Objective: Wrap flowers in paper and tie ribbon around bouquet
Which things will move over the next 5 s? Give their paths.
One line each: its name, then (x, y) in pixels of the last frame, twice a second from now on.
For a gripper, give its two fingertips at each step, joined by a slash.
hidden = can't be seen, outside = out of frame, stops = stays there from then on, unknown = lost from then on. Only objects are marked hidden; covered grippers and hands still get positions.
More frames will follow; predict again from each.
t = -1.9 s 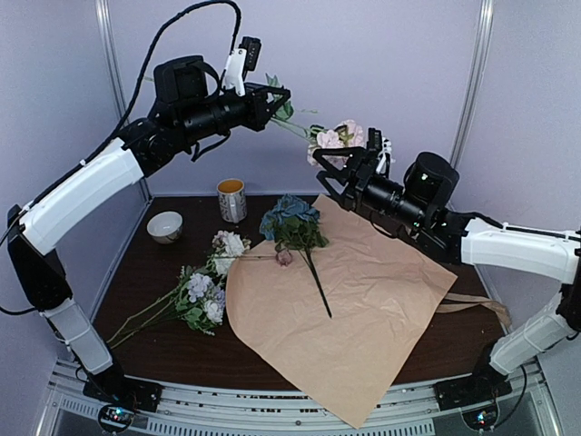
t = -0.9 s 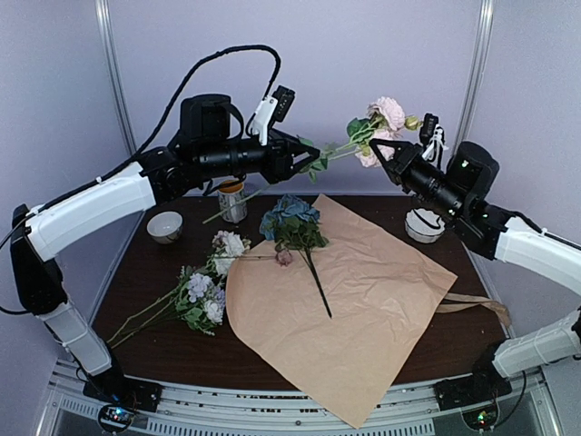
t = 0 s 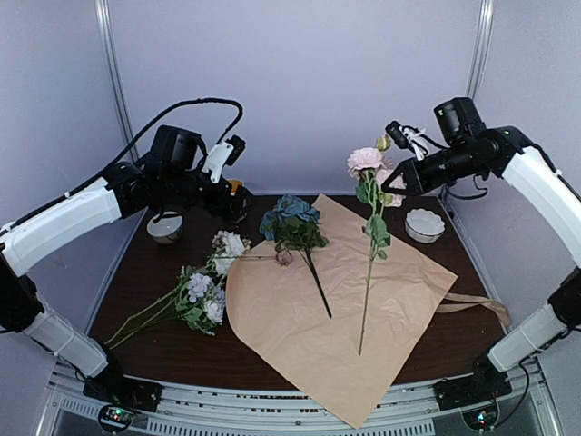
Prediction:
pale pink flower stem: (372, 229) (332, 232) (329, 252) (333, 262) stops
small dusty pink rose: (254, 258) (254, 258) (254, 258) (254, 258) (254, 258) (254, 258) (255, 252) (262, 217) (270, 185) (283, 176) (300, 177)
robot's left gripper: (231, 187)/(257, 202) (230, 198)/(254, 213) (247, 209)/(264, 227) (257, 230)/(264, 254) (256, 230)/(259, 253) (262, 244)/(264, 263) (257, 258)/(257, 265) (256, 242)/(256, 242) (278, 189)/(278, 189) (302, 181)/(302, 181) (306, 184)/(306, 184)
robot's right gripper: (385, 188)/(387, 187) (330, 200)/(332, 200) (326, 211)/(341, 208) (343, 190)/(370, 182) (364, 216)/(391, 206) (364, 217)/(392, 208) (365, 218)/(393, 208) (366, 217)/(394, 208) (342, 198)/(355, 186) (302, 163)/(305, 158) (297, 155)/(299, 153)

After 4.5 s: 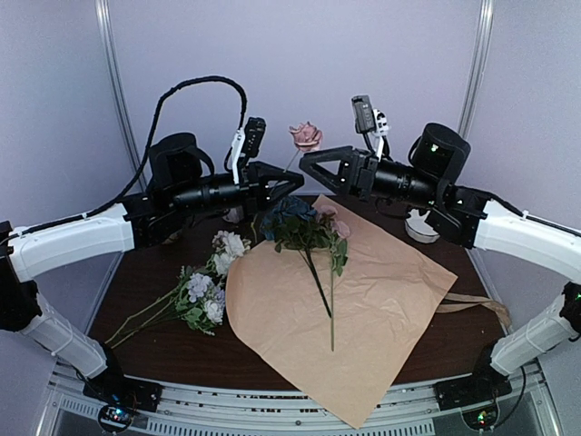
small dusty pink rose: (284, 175) (301, 177) (318, 178) (335, 180) (332, 219) (328, 259) (326, 277) stops
white flower stem: (189, 285) (189, 285) (189, 285) (189, 285) (189, 285) (189, 285) (189, 285) (189, 284) (189, 283) (186, 275) (179, 238)
pink peony stem with bud: (186, 289) (186, 289) (186, 289) (186, 289) (186, 289) (186, 289) (186, 289) (186, 289) (186, 289) (186, 285) (188, 270)
lavender and white flower bunch: (191, 302) (191, 302) (191, 302) (191, 302) (191, 302) (191, 302) (191, 302) (191, 302) (190, 301) (187, 296) (181, 275)
robot's left gripper: (302, 181)/(302, 181) (306, 184)/(306, 184) (310, 192)/(310, 192) (284, 183)/(298, 208) (174, 214)/(198, 212) (162, 257)/(182, 253) (147, 284)/(167, 295) (147, 291)/(162, 304) (156, 298)/(158, 299) (157, 295)/(158, 295) (150, 259)/(150, 260)
robot's right gripper: (300, 162)/(304, 157) (297, 155)/(299, 154) (292, 159)/(292, 158) (331, 160)/(331, 159) (331, 235)/(332, 235) (322, 238)/(339, 237) (332, 228)/(351, 225) (333, 238)/(351, 233) stops

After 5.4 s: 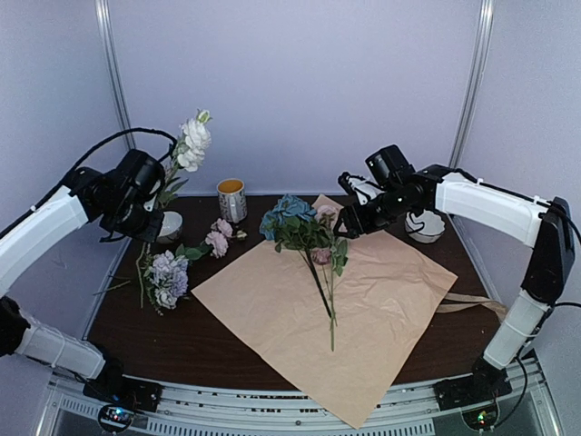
white flower stem: (172, 191) (192, 130) (249, 120) (257, 127) (308, 193) (324, 234) (329, 254) stops
pink peony stem with bud: (183, 255) (183, 255) (183, 255) (183, 255) (183, 255) (183, 255) (183, 256) (187, 262) (192, 271) stops
lavender and white flower bunch: (159, 278) (159, 278) (159, 278) (159, 278) (159, 278) (159, 278) (159, 279) (166, 287) (178, 296) stops
robot's left gripper: (148, 229)/(149, 229) (212, 186)/(213, 186) (271, 176)/(271, 176) (274, 179)/(275, 180) (242, 183)/(267, 188) (136, 231)/(162, 224) (123, 257)/(141, 251) (147, 281)/(163, 277) (158, 275)/(176, 271) (178, 245)/(196, 243) (199, 249)/(211, 249)
robot's right gripper: (336, 232)/(354, 227) (299, 227)/(311, 215) (272, 221)/(282, 209) (277, 211)/(278, 210) (312, 233)/(313, 233) (330, 283)/(338, 283) (336, 264)/(347, 263) (341, 266)/(352, 264) (344, 252)/(356, 249) (347, 253)/(359, 250) (349, 254)/(362, 250)

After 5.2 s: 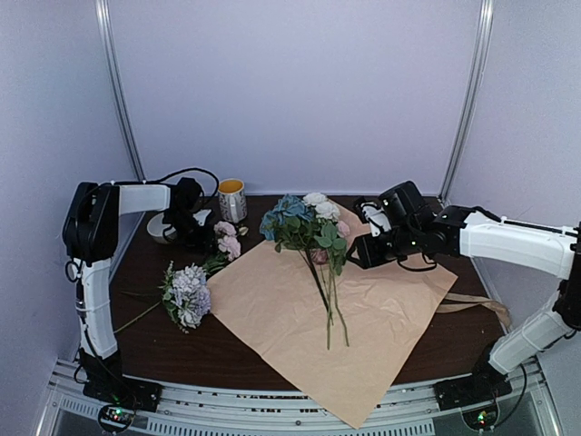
pink peony stem with bud: (193, 272) (192, 268) (173, 230) (203, 193) (234, 157) (264, 138) (294, 134) (309, 132) (320, 137) (328, 167) (331, 214)
robot's left gripper: (206, 254)/(217, 254) (211, 249)/(211, 249) (178, 205)/(178, 205) (140, 151)/(140, 151) (189, 107)/(189, 107) (287, 128)/(287, 128) (301, 118)/(301, 118) (306, 119)/(306, 119) (318, 118)/(318, 118) (288, 135)/(306, 136) (174, 189)/(202, 189)
robot's right gripper: (348, 256)/(361, 252) (348, 258)/(360, 255) (352, 256)/(365, 252) (350, 235)/(363, 231) (296, 195)/(306, 185) (274, 185)/(294, 173) (296, 183)/(320, 177) (292, 178)/(312, 172) (298, 156)/(317, 153) (326, 157)/(328, 157) (328, 206)/(329, 206)

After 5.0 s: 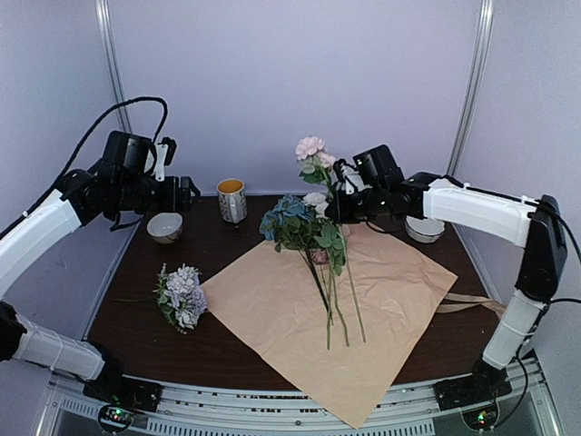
pink peony stem with bud: (331, 218) (320, 256) stops
lavender and white flower bunch: (173, 298) (173, 298) (173, 298) (175, 299) (178, 302) (197, 285) (253, 226) (310, 166) (362, 138) (401, 130) (398, 135)
robot's left gripper: (171, 196)/(199, 196) (140, 263)/(161, 258) (135, 288)/(151, 280) (145, 284)/(161, 279) (154, 284)/(182, 285) (180, 292)/(180, 292) (192, 209)/(192, 209) (273, 131)/(273, 131) (330, 91)/(330, 91) (375, 109)/(375, 109) (367, 127)/(367, 127)
robot's right gripper: (326, 214)/(328, 214) (320, 233)/(335, 232) (331, 228)/(347, 226) (333, 236)/(349, 233) (334, 239)/(349, 235) (335, 242)/(351, 238) (327, 230)/(342, 225) (326, 215)/(335, 205) (358, 207)/(368, 197) (368, 176)/(379, 152) (404, 142)/(406, 140)

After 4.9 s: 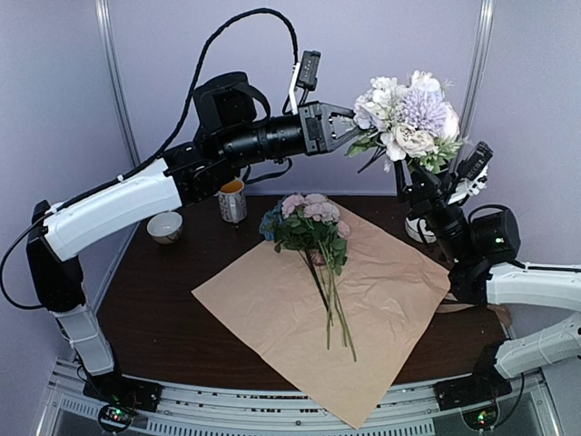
pink peony stem with bud: (320, 259) (320, 259) (320, 259) (320, 259) (320, 259) (321, 259) (321, 259) (320, 263) (314, 270) (309, 271) (309, 271)
lavender and white flower bunch: (406, 124) (375, 165) (344, 206) (314, 243) (308, 271) (307, 284) (308, 282) (306, 274) (299, 270) (294, 272) (293, 272)
robot's left gripper: (372, 121)/(372, 121) (323, 134)/(340, 133) (226, 202)/(261, 211) (200, 243)/(232, 254) (208, 266)/(237, 280) (207, 249)/(234, 262) (267, 277)/(277, 292) (267, 255)/(277, 268) (262, 235)/(274, 246) (269, 208)/(282, 219) (217, 206)/(235, 218)
robot's right gripper: (398, 146)/(407, 137) (409, 145)/(410, 144) (352, 206)/(353, 206) (309, 235)/(318, 237) (319, 228)/(342, 231) (364, 243)/(386, 239) (350, 256)/(363, 250) (354, 291)/(361, 287) (332, 307)/(338, 304) (334, 297)/(342, 293) (373, 277)/(386, 273)

